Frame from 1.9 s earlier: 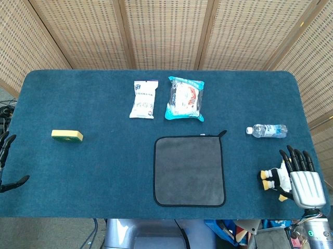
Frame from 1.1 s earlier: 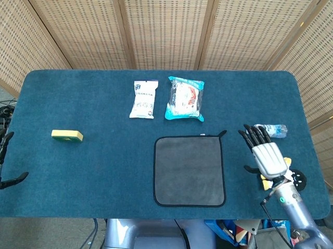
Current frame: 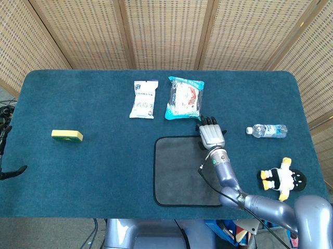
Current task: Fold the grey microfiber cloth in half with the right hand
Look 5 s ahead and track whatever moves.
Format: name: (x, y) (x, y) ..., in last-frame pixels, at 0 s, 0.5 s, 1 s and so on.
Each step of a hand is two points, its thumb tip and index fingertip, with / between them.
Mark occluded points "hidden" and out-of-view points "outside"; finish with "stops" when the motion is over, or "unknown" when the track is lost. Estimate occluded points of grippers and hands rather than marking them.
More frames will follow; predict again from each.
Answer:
grey and green microfiber cloth: (189, 171) (189, 171) (189, 171) (189, 171) (189, 171) (189, 172) (189, 174) (188, 178) (188, 182) (188, 185) (189, 186)
right robot hand: (199, 142)/(197, 126) (200, 140)/(198, 128) (199, 138)/(197, 129) (200, 138)/(198, 131) (200, 138)/(198, 130) (199, 140)/(197, 131) (201, 149)/(198, 141) (203, 165)/(200, 156) (203, 179)/(199, 169) (202, 188)/(198, 179) (201, 194)/(197, 186)

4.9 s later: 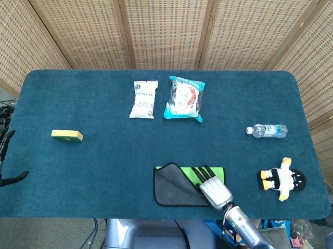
right robot hand: (201, 193)/(197, 185) (201, 197)/(196, 190) (201, 198)/(196, 191) (202, 198)/(191, 184) (200, 196)/(181, 170) (186, 190)/(172, 167) (175, 184)/(166, 166) (174, 185)/(169, 172) (169, 196)/(163, 185) (164, 203)/(153, 187) (164, 206)/(145, 179)

